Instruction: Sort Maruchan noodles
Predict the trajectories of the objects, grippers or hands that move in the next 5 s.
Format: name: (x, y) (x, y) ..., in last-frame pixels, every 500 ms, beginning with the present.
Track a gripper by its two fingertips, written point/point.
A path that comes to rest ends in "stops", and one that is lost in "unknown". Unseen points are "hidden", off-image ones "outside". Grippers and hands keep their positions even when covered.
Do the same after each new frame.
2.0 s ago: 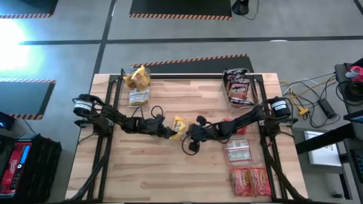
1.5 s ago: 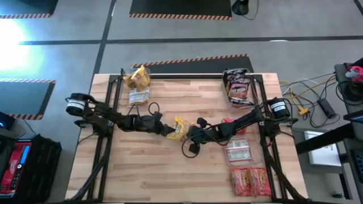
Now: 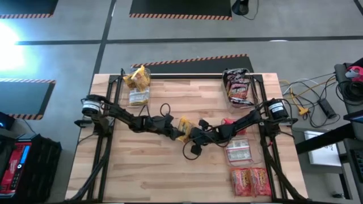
yellow noodle packet: (185, 130) (183, 120) (181, 111) (175, 101) (154, 95) (138, 90) (137, 91) (134, 92) stops
robot's left gripper: (182, 132)/(185, 134) (181, 133)/(183, 134) (182, 123)/(183, 125) (172, 101)/(174, 104) (139, 90)/(142, 93) (132, 94)/(135, 97) (133, 94)/(135, 98) (126, 85)/(130, 88) (143, 80)/(147, 83) (166, 105)/(168, 110) (169, 123)/(170, 129)
robot's right gripper: (190, 137)/(190, 137) (191, 137)/(191, 137) (197, 135)/(197, 135) (197, 135)/(197, 135) (197, 134)/(197, 134) (197, 133)/(197, 133) (197, 134)/(197, 134) (197, 133)/(197, 133) (196, 136)/(196, 136) (198, 150)/(198, 149) (203, 170)/(205, 167)

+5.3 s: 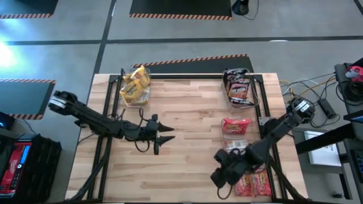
robot's left gripper: (174, 130)/(175, 136) (177, 136)/(177, 142) stops
robot's right gripper: (213, 175)/(215, 173) (240, 184)/(245, 181) (247, 188)/(253, 185) (245, 189)/(251, 186) (249, 190)/(255, 187) (254, 187)/(261, 185) (259, 186)/(264, 184) (262, 187)/(265, 186) (262, 195)/(265, 193) (254, 201)/(257, 198) (236, 186)/(238, 183)

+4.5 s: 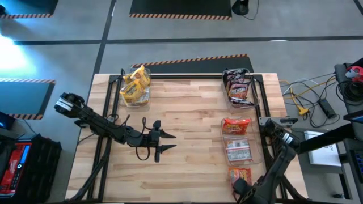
red-orange noodle packet: hidden hidden (222, 153) (230, 137) (233, 135) (233, 137) stops
robot's left gripper: (176, 138)/(177, 145) (176, 138)/(177, 144) (176, 138)/(177, 144) (177, 136)/(177, 142) (176, 135)/(177, 142) (175, 136)/(176, 142) (175, 136)/(176, 143) (175, 136)/(176, 143) (175, 136)/(176, 143) (174, 136)/(175, 143) (173, 150)/(173, 156)
robot's right gripper: (254, 201)/(257, 198) (236, 186)/(238, 183) (229, 157)/(232, 155) (236, 143)/(239, 144) (234, 139)/(237, 140) (238, 147)/(242, 148) (239, 145)/(242, 146) (237, 142)/(241, 143) (230, 138)/(235, 139) (218, 139)/(224, 139) (213, 175)/(218, 173)

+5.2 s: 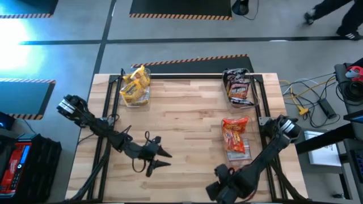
red-orange noodle packet: (241, 182) (241, 182) (242, 181) (217, 176) (190, 165) (184, 163) stops
robot's left gripper: (172, 157)/(171, 164) (174, 161)/(173, 168) (179, 165)/(178, 172) (176, 174)/(174, 180) (174, 174)/(172, 180) (169, 164)/(169, 170) (167, 158)/(167, 162) (167, 157)/(168, 160) (174, 159)/(175, 164) (178, 160)/(179, 164) (170, 161)/(171, 165)
robot's right gripper: (217, 187)/(221, 184) (239, 191)/(244, 190) (243, 192)/(247, 190) (222, 189)/(226, 187) (193, 174)/(195, 171) (191, 171)/(193, 169) (189, 173)/(191, 172) (190, 172)/(191, 171) stops

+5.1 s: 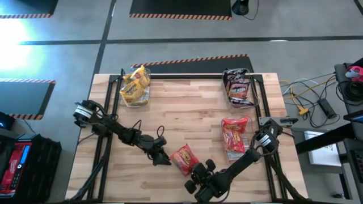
red-orange noodle packet: (184, 160) (186, 159) (187, 158) (187, 157) (187, 157) (185, 162) (185, 169) (187, 169) (192, 167) (200, 162) (209, 158)
robot's left gripper: (170, 160)/(171, 164) (173, 153)/(175, 157) (178, 152)/(180, 156) (179, 155)/(181, 159) (179, 156)/(180, 159) (182, 158)/(180, 162) (180, 165)/(178, 170) (186, 166)/(183, 171) (188, 164)/(185, 169) (188, 162)/(185, 168) (184, 150)/(181, 157)
robot's right gripper: (191, 170)/(192, 169) (191, 170)/(192, 169) (191, 170)/(192, 169) (190, 167)/(190, 166) (190, 170)/(191, 169) (192, 173)/(195, 167) (192, 169)/(196, 161) (191, 170)/(195, 161) (190, 174)/(193, 166) (194, 171)/(195, 168) (209, 162)/(209, 160)

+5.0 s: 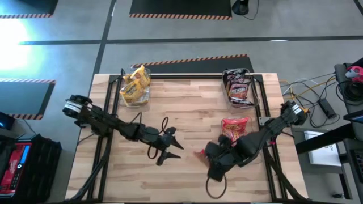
red-orange noodle packet: (209, 158) (233, 149) (239, 147) (237, 146) stops
robot's left gripper: (184, 150)/(181, 157) (182, 143)/(181, 151) (182, 142)/(181, 150) (182, 140)/(182, 147) (182, 134)/(183, 142) (182, 133)/(183, 140) (165, 128)/(166, 136) (145, 128)/(146, 135) stops
robot's right gripper: (209, 162)/(209, 160) (236, 151)/(236, 149) (249, 153)/(249, 151) (240, 156)/(239, 153) (244, 149)/(244, 142) (240, 148)/(240, 141) (227, 138)/(227, 132) (226, 139)/(226, 134) (225, 141)/(225, 137) (227, 145)/(226, 140) (230, 142)/(229, 137)

